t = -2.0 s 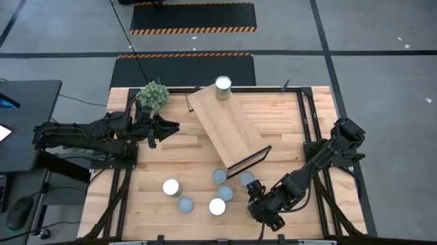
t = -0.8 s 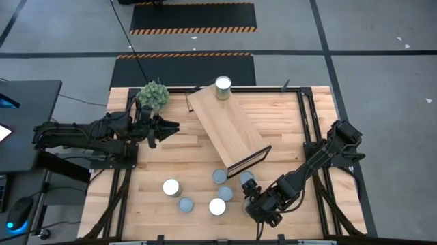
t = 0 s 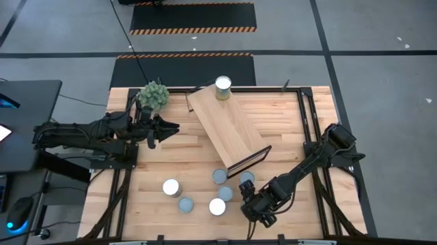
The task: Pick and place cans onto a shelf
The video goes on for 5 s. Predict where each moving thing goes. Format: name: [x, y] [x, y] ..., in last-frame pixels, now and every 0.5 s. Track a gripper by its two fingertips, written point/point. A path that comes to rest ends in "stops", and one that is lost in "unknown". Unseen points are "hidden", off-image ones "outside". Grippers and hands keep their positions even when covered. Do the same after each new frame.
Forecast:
green-label can: hidden [247, 197] [236, 171] [233, 130] [231, 108] [231, 104] [231, 105] [232, 104] [233, 100] stops
robot's left gripper: [180, 126]/[179, 130] [180, 126]/[179, 130] [179, 123]/[179, 127] [176, 112]/[178, 117] [173, 107]/[176, 112] [173, 107]/[176, 112] [173, 107]/[176, 112] [173, 107]/[176, 112] [173, 107]/[176, 112] [179, 120]/[180, 126] [180, 129]/[180, 139]
robot's right gripper: [253, 215]/[244, 201] [251, 207]/[245, 191] [239, 175]/[236, 157] [232, 126]/[237, 111] [231, 109]/[235, 95] [231, 109]/[232, 95] [231, 111]/[231, 94] [232, 108]/[233, 90] [231, 104]/[233, 86] [230, 102]/[233, 84] [227, 101]/[231, 83]

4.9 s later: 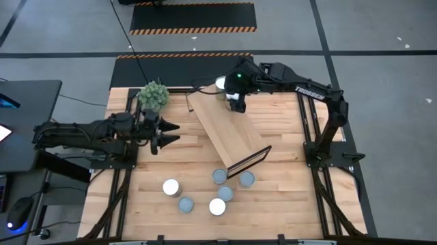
blue-label can: [172, 188] [172, 188] [172, 188] [172, 188] [172, 188] [172, 188] [172, 188] [172, 184] [173, 173] [174, 161] [177, 145]
robot's left gripper: [180, 128]/[180, 138] [175, 145]/[176, 157] [160, 169]/[162, 182] [157, 186]/[159, 198] [163, 187]/[168, 198] [166, 187]/[173, 202] [170, 183]/[179, 196] [171, 182]/[179, 193] [173, 174]/[180, 186] [174, 156]/[181, 169] [177, 136]/[183, 149]
robot's right gripper: [227, 100]/[231, 82] [230, 107]/[234, 87] [236, 117]/[242, 97] [235, 122]/[242, 102] [235, 121]/[242, 102] [235, 121]/[242, 102] [235, 119]/[242, 100] [236, 117]/[242, 98] [231, 106]/[239, 89] [228, 91]/[236, 74] [229, 87]/[237, 72]

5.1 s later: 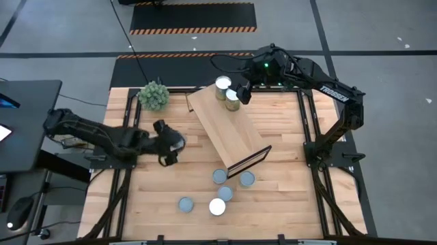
blue-label can: [178, 142] [186, 129] [193, 108] [196, 105] [200, 102] [203, 99] stops
robot's left gripper: [179, 132]/[184, 146] [187, 122]/[189, 136] [195, 101]/[198, 114] [203, 94]/[206, 106] [203, 93]/[206, 106] [203, 92]/[207, 105] [202, 86]/[207, 101] [197, 76]/[203, 93] [199, 92]/[204, 109] [201, 131]/[201, 146] [197, 171]/[193, 187]
robot's right gripper: [228, 87]/[237, 71] [225, 90]/[234, 75] [225, 91]/[233, 75] [224, 92]/[232, 76] [224, 91]/[232, 76] [224, 93]/[232, 78] [223, 96]/[231, 80] [222, 96]/[231, 81] [226, 100]/[234, 84] [228, 119]/[232, 101] [236, 159]/[234, 138]

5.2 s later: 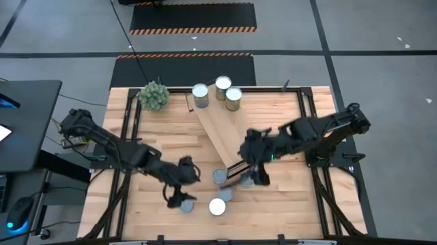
blue-label can: [217, 206] [217, 206] [218, 208] [221, 211] [221, 212] [217, 212] [215, 211] [219, 204] [220, 179] [218, 146] [215, 117]
robot's left gripper: [200, 183]/[196, 201] [203, 198]/[199, 217] [216, 197]/[212, 216] [221, 204]/[215, 222] [222, 204]/[216, 223] [221, 204]/[216, 223] [220, 205]/[216, 221] [223, 197]/[221, 213] [224, 177]/[223, 192] [227, 137]/[231, 151] [211, 107]/[219, 118]
robot's right gripper: [240, 175]/[238, 155] [247, 211]/[242, 189] [245, 212]/[242, 193] [246, 216]/[242, 197] [237, 221]/[235, 203] [225, 211]/[226, 194] [232, 208]/[233, 190] [243, 196]/[245, 178] [250, 183]/[255, 165] [253, 174]/[259, 157] [252, 170]/[258, 153]

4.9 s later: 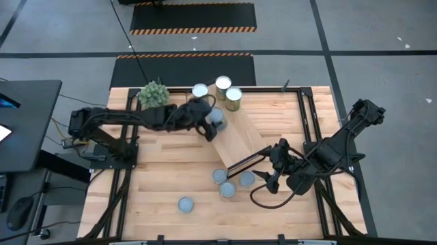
blue-label can: [217, 119] [208, 109] [208, 110] [207, 110] [207, 109] hidden [206, 109] stops
robot's left gripper: [214, 111]/[222, 122] [205, 101]/[214, 112] [205, 103]/[215, 116] [206, 100]/[216, 115] [209, 94]/[217, 113] [211, 95]/[214, 113] [211, 93]/[215, 112] [223, 129]/[228, 148] [201, 158]/[205, 174] [196, 171]/[199, 183] [196, 175]/[198, 184]
robot's right gripper: [252, 171]/[258, 154] [251, 169]/[257, 152] [250, 169]/[257, 152] [250, 169]/[257, 153] [250, 170]/[256, 153] [250, 170]/[256, 153] [250, 170]/[256, 153] [252, 183]/[254, 164] [257, 193]/[257, 174] [261, 198]/[265, 181] [258, 195]/[264, 178]

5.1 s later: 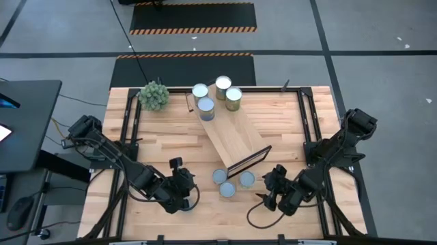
teal can with grey lid: [247, 179] [247, 179] [247, 179] [247, 181] [254, 182] [261, 180] [256, 145] [251, 117] [249, 111] [245, 112] [242, 114]
robot's left gripper: [195, 176]/[196, 185] [191, 178]/[193, 185] [188, 175]/[190, 182] [191, 174]/[192, 181] [195, 170]/[197, 178] [195, 150]/[197, 158] [189, 123]/[192, 131] [186, 108]/[190, 113] [184, 105]/[190, 111] [186, 108]/[191, 114] [187, 109]/[191, 115]
robot's right gripper: [256, 194]/[262, 177] [247, 187]/[253, 171] [240, 188]/[246, 173] [241, 189]/[245, 177] [249, 190]/[251, 178] [257, 187]/[256, 175] [250, 147]/[252, 137] [244, 119]/[250, 110] [240, 113]/[248, 103] [235, 114]/[244, 106] [235, 117]/[243, 109]

